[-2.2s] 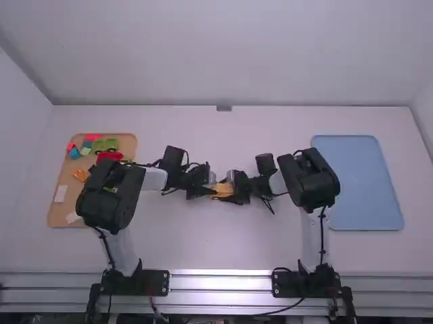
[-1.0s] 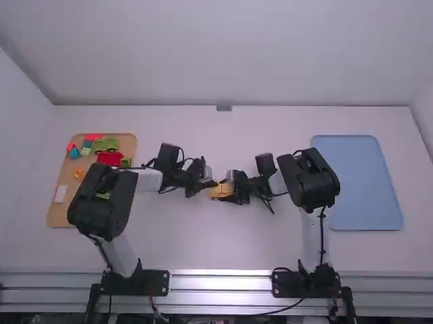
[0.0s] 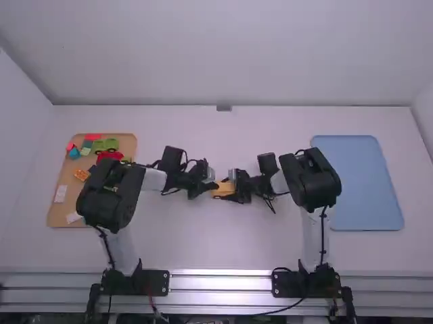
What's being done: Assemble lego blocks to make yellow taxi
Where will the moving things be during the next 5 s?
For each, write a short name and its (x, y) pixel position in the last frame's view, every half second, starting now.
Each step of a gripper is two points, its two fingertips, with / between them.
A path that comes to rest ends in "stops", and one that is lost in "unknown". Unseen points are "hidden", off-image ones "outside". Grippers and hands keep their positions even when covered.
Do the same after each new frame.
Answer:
robot's left gripper: (219, 187)/(219, 187) (216, 183)/(216, 183) (203, 142)/(212, 165) (176, 134)/(198, 145) (139, 140)/(169, 139) (87, 166)/(119, 149) (34, 184)/(72, 155) (18, 152)/(51, 128) (57, 150)/(82, 130) (63, 162)/(83, 146) (71, 173)/(88, 156)
robot's right gripper: (221, 197)/(221, 183) (220, 198)/(220, 183) (221, 199)/(222, 176) (229, 174)/(232, 146) (218, 156)/(215, 127) (204, 153)/(201, 123) (204, 150)/(203, 120) stops

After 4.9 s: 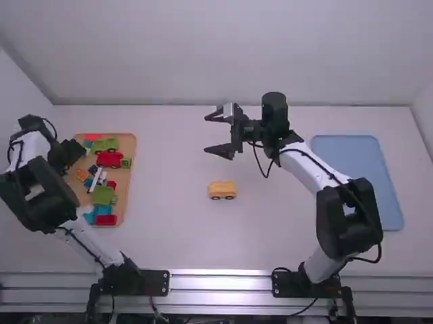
orange-yellow lego brick: (81, 175) (81, 175) (82, 176) (84, 175) (86, 175) hidden (86, 126) (143, 129) (178, 130) (182, 128) (186, 129)
robot's left gripper: (66, 172)/(83, 156) (74, 182)/(89, 168) (79, 182)/(88, 172) (84, 183)/(91, 174) (85, 182)/(92, 173) (87, 176)/(92, 171) (94, 133)/(100, 130) (173, 136)/(177, 142) (182, 131)/(185, 137) (186, 131)/(188, 136) (189, 131)/(191, 137)
robot's right gripper: (205, 149)/(205, 120) (205, 150)/(206, 121) (205, 149)/(206, 120) (205, 149)/(207, 120) (205, 149)/(207, 120) (204, 143)/(210, 116) (200, 126)/(208, 103) (194, 131)/(187, 114) (187, 137)/(180, 121) (185, 135)/(179, 122) (184, 134)/(179, 124)

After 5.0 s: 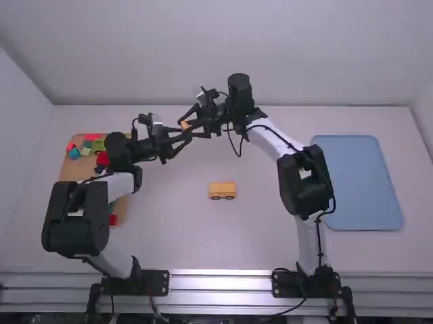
orange-yellow lego brick: (186, 129) (191, 125) (211, 114) hidden hidden (257, 190) stops
robot's left gripper: (189, 131)/(191, 137) (185, 124)/(193, 142) (183, 141)/(195, 148) (163, 144)/(182, 141) (161, 134)/(181, 134) (162, 134)/(182, 136) (160, 136)/(180, 134) (181, 141)/(193, 154) (201, 159)/(203, 185) (203, 158)/(204, 186) (208, 167)/(210, 194)
robot's right gripper: (184, 134)/(179, 124) (183, 130)/(181, 124) (208, 113)/(212, 110) (231, 141)/(237, 136) (246, 180)/(250, 174) (253, 190)/(254, 179) (246, 192)/(249, 166) (257, 192)/(261, 166) (258, 200)/(259, 177) (258, 193)/(259, 180) (258, 192)/(258, 184)

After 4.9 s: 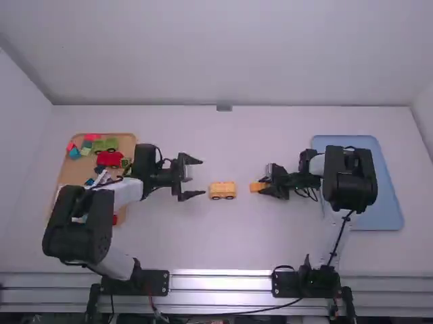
orange-yellow lego brick: (259, 187) (256, 193) (256, 194) (256, 194) (256, 193) (255, 192) (246, 181) (233, 177) (227, 181) (227, 185) (227, 185)
robot's left gripper: (203, 163)/(206, 191) (215, 178)/(217, 203) (215, 172)/(219, 196) (215, 171)/(219, 195) (214, 171)/(218, 194) (214, 171)/(218, 194) (219, 179)/(222, 203) (220, 179)/(222, 200) (221, 182)/(222, 196) stops
robot's right gripper: (259, 191)/(259, 183) (255, 188)/(252, 176) (260, 196)/(258, 171) (258, 194)/(265, 169) (254, 200)/(259, 180) (254, 194)/(255, 187) (249, 183)/(249, 176) (230, 185)/(230, 177) (222, 189)/(222, 182) stops

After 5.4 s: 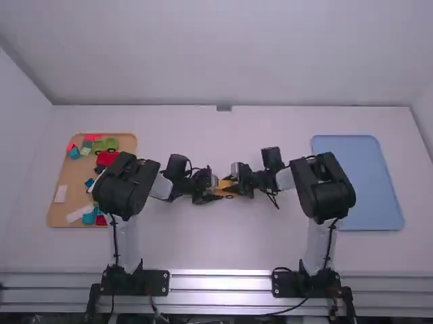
yellow lego car base: (222, 190) (222, 190) (222, 190) (222, 190) (221, 189) (223, 189) (224, 189) (223, 187) (222, 183) (251, 164) (307, 147)
orange-yellow lego brick: (227, 184) (227, 184) (227, 185) (226, 184) (225, 184) (229, 183) (229, 183) (227, 182) (225, 178) (254, 159) (309, 142)
robot's left gripper: (221, 182)/(222, 197) (221, 182)/(223, 196) (221, 182)/(223, 196) (222, 183)/(223, 197) (221, 181)/(222, 196) (222, 183)/(224, 197) (221, 177)/(224, 199) (209, 166)/(216, 190) (183, 150)/(200, 176) (149, 139)/(178, 152) (146, 135)/(176, 146)
robot's right gripper: (223, 189)/(223, 182) (225, 189)/(225, 182) (222, 189)/(222, 182) (222, 190)/(222, 183) (220, 190)/(221, 183) (223, 193)/(223, 183) (231, 181)/(233, 157) (234, 196)/(238, 173) (214, 191)/(216, 176) (234, 184)/(237, 173) (305, 148)/(317, 139)

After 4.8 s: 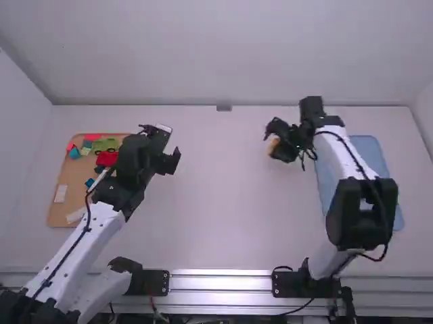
yellow lego car base: (281, 146) (346, 148) (340, 182) (340, 182) (340, 182) (340, 182) hidden hidden hidden hidden (340, 182)
orange-yellow lego brick: (283, 142) (348, 143) (343, 178) (343, 178) (344, 178) (344, 178) hidden hidden hidden hidden (344, 178)
robot's left gripper: (145, 137)/(175, 148) (147, 133)/(177, 144) (147, 132)/(177, 140) (145, 143)/(176, 149) (149, 144)/(179, 149) (135, 145)/(160, 147) (130, 167)/(144, 167) (139, 187)/(144, 187) (139, 186)/(139, 186) stops
robot's right gripper: (269, 155)/(276, 143) (336, 146)/(351, 143) (327, 171)/(351, 177) (319, 149)/(349, 150) (239, 138)/(265, 122) (259, 128)/(283, 121) (308, 124)/(325, 124) (312, 155)/(317, 156) (310, 180)/(310, 180) (306, 190)/(306, 190) (310, 185)/(310, 185)

